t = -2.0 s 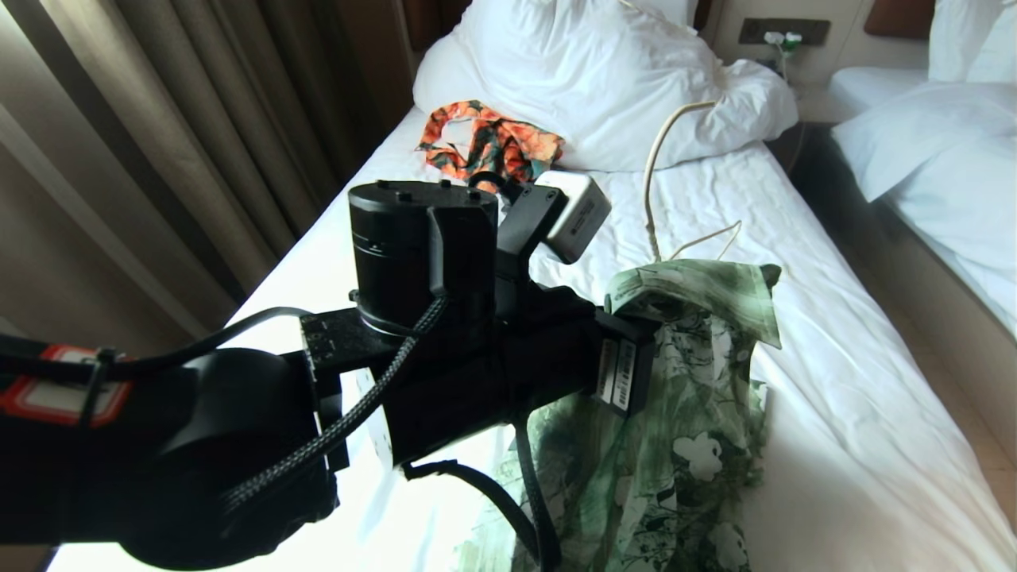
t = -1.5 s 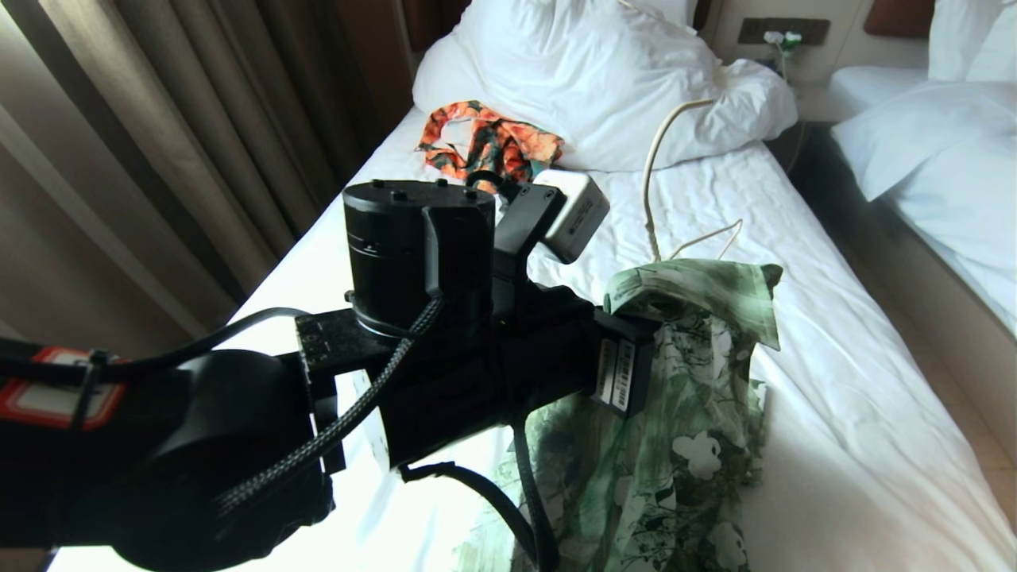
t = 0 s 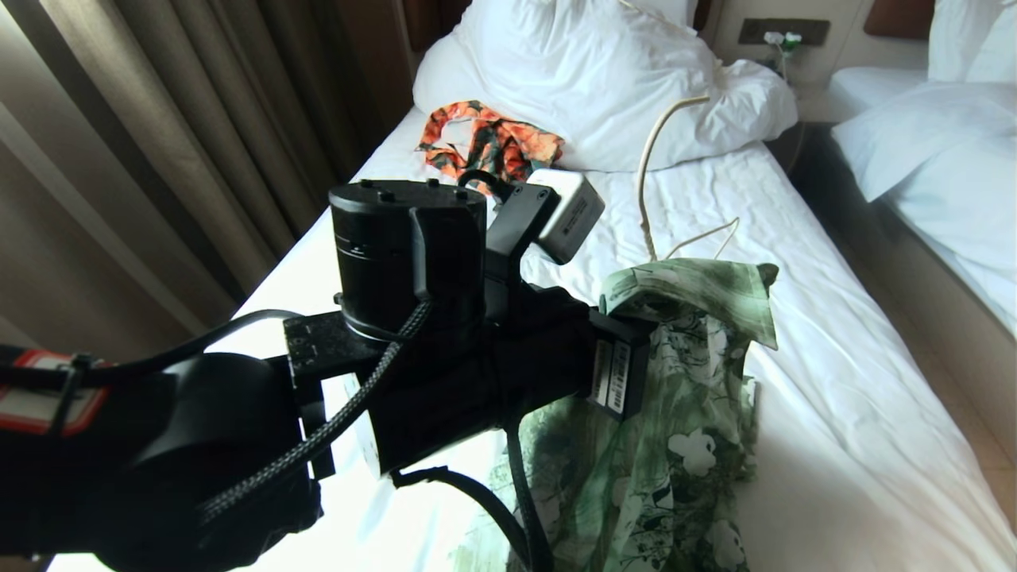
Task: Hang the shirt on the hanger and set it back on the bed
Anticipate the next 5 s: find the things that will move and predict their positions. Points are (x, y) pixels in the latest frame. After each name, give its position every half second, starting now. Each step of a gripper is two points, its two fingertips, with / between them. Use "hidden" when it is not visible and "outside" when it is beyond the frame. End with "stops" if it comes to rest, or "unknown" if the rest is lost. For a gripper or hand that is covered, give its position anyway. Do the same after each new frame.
robot's right gripper: outside outside/(974, 461) outside/(952, 516) outside/(984, 550) (1013, 537)/(1012, 535) outside outside outside (1008, 332)/(1008, 333) (965, 402)/(965, 403) (852, 418)/(852, 418)

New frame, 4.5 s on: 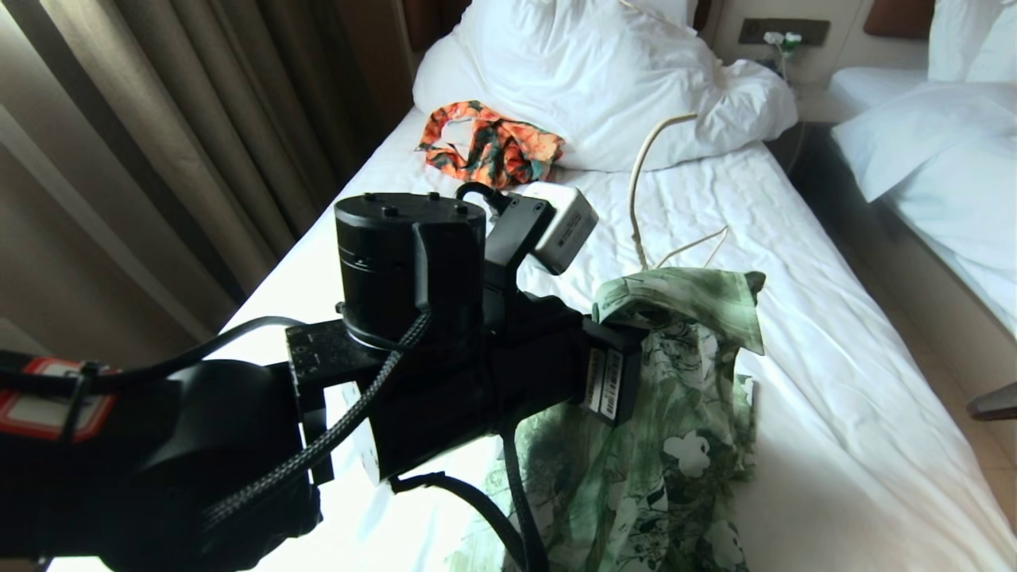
green floral shirt: (634, 439) (641, 442) (644, 443) (644, 445) (641, 441) (637, 438) (635, 436) (633, 440) (656, 464) (689, 477) (706, 465)
cream wire hanger: (677, 283) (690, 289) (698, 288) (699, 290) (695, 283) (690, 277) (685, 276) (683, 282) (697, 345) (714, 406) (727, 403)
robot's left gripper: (634, 319)/(641, 322) (646, 326)/(653, 330) (653, 327)/(661, 330) (653, 330)/(661, 333) (651, 326)/(658, 330) (642, 319)/(649, 323) (641, 318)/(648, 321) (638, 330)/(646, 333) (651, 386)/(659, 391) (672, 456)/(679, 462) (675, 459)/(683, 465)
robot's right gripper: (959, 404)/(960, 404) (847, 419)/(847, 420) (772, 388)/(772, 389) (729, 389)/(732, 390) (692, 381)/(721, 393) (667, 391)/(708, 404) (663, 406)/(694, 412) (685, 382)/(686, 382) (729, 347)/(730, 347) (747, 331)/(748, 332) (762, 308)/(762, 309)

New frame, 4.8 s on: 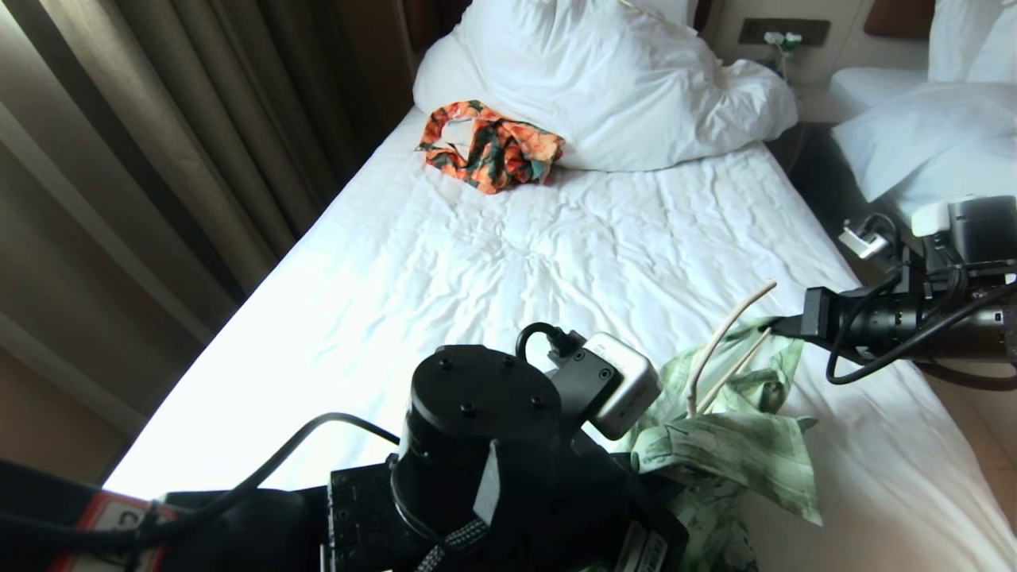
green floral shirt: (696, 477) (720, 447) (744, 417) (775, 392) (804, 365) (799, 333) (796, 339) (831, 364) (866, 376) (873, 381) (876, 383)
cream wire hanger: (720, 418) (739, 380) (758, 343) (774, 304) (775, 260) (768, 226) (784, 241) (830, 281) (864, 301) (870, 310) (873, 301)
robot's left gripper: (674, 460)/(682, 466) (688, 442)/(696, 448) (713, 377)/(721, 381) (739, 324)/(747, 327) (743, 259)/(753, 261) (740, 224)/(751, 225) (766, 240)/(778, 242) (822, 279)/(835, 283) (854, 296)/(868, 299) stops
robot's right gripper: (753, 322)/(754, 323) (778, 287)/(779, 288) (791, 230)/(792, 231) (851, 225)/(851, 226) (890, 325)/(889, 325) (940, 319)/(917, 320) outside outside outside outside (954, 236)/(922, 120)

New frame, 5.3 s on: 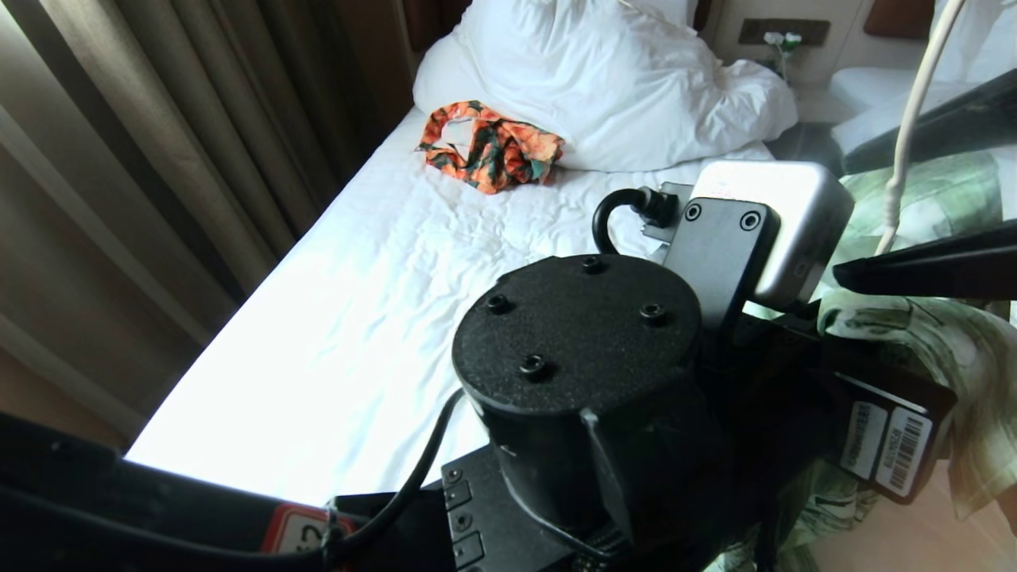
green floral shirt: (877, 384) (890, 401) (890, 413) (883, 416) (877, 413) (851, 413) (811, 412) (758, 410) (744, 405) (754, 383) (750, 361)
cream wire hanger: (874, 292) (883, 306) (874, 324) (877, 316) (887, 311) (899, 309) (896, 300) (884, 291) (872, 284) (873, 257) (873, 223)
robot's left gripper: (862, 295)/(877, 299) (862, 295)/(877, 300) (836, 329)/(849, 335) (800, 324)/(888, 367) (746, 335)/(902, 433) (713, 282)/(915, 401) (648, 290)/(821, 419) (523, 213)/(664, 293) (369, 188)/(483, 237) (236, 193)/(348, 215) (128, 248)/(245, 266)
robot's right gripper: (839, 258)/(840, 146) (767, 183)/(771, 173) (757, 203)/(760, 193) (759, 197)/(763, 188) (775, 192)/(778, 184) (802, 189)/(805, 180) (808, 157)/(812, 149) (810, 133)/(814, 127) (817, 115)/(821, 108) (833, 92)/(838, 88) (848, 20)/(854, 17)

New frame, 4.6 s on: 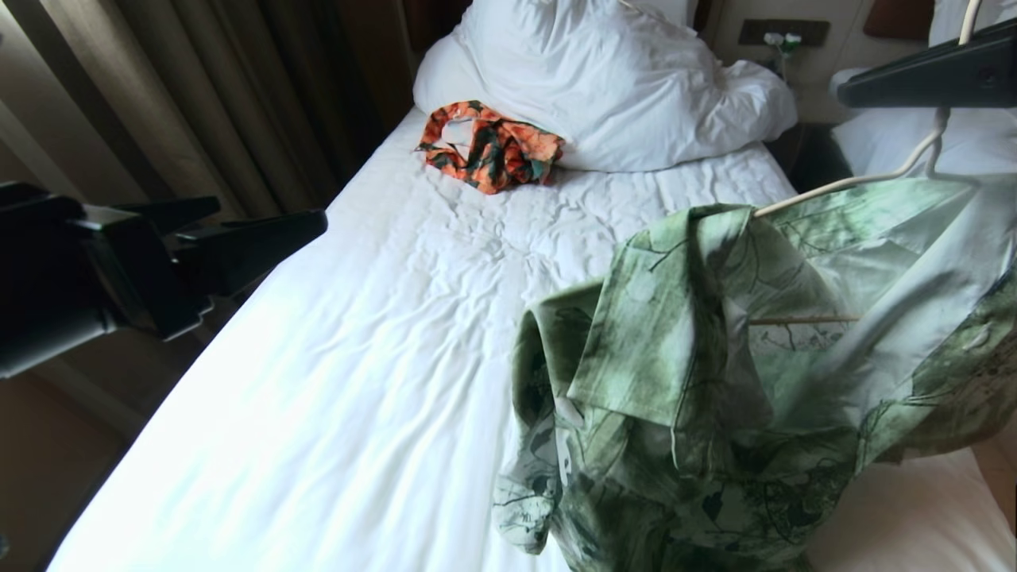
green floral shirt: (756, 378) (748, 357) (741, 335) (733, 310) (729, 273) (733, 256) (740, 258) (742, 265) (733, 269) stops
cream wire hanger: (874, 251) (873, 216) (872, 181) (869, 145) (859, 107) (850, 87) (842, 91) (832, 104) (812, 107) (810, 113) (809, 117)
robot's left gripper: (209, 202)/(322, 222) (114, 260)/(230, 275) (40, 266)/(147, 267) (33, 288)/(38, 288) outside outside (68, 360)/(70, 360) (287, 311)/(288, 312) (431, 303)/(476, 318) (479, 279)/(557, 302) (498, 257)/(581, 279)
robot's right gripper: (836, 73)/(842, 69) (854, 13)/(860, 10) outside outside outside outside outside outside outside outside outside

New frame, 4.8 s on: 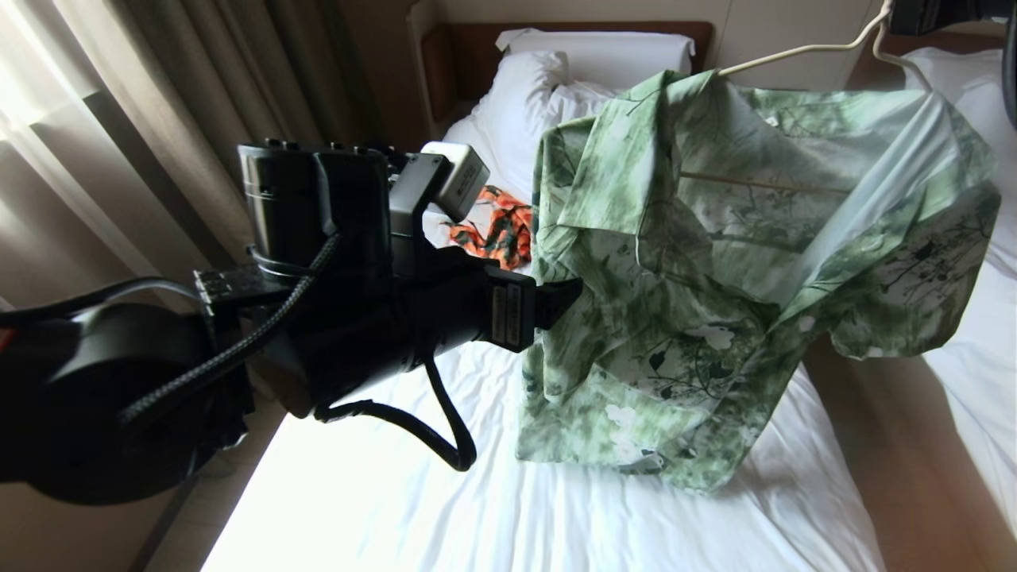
green floral shirt: (736, 273) (722, 270) (708, 266) (687, 262) (671, 256) (685, 259) (711, 264) (731, 256) (729, 208) (692, 172) (685, 166)
cream wire hanger: (812, 118) (804, 116) (796, 115) (789, 113) (788, 113) (794, 111) (804, 108) (812, 87) (817, 31) (797, 5) (787, 2)
robot's left gripper: (495, 263)/(576, 287) (518, 259)/(567, 273) (485, 233)/(486, 233) (422, 180)/(424, 180) (402, 140)/(403, 140) (417, 143)/(419, 143) (411, 194)/(460, 199) (346, 240)/(365, 243) (253, 298)/(255, 298) (99, 352)/(101, 352) outside

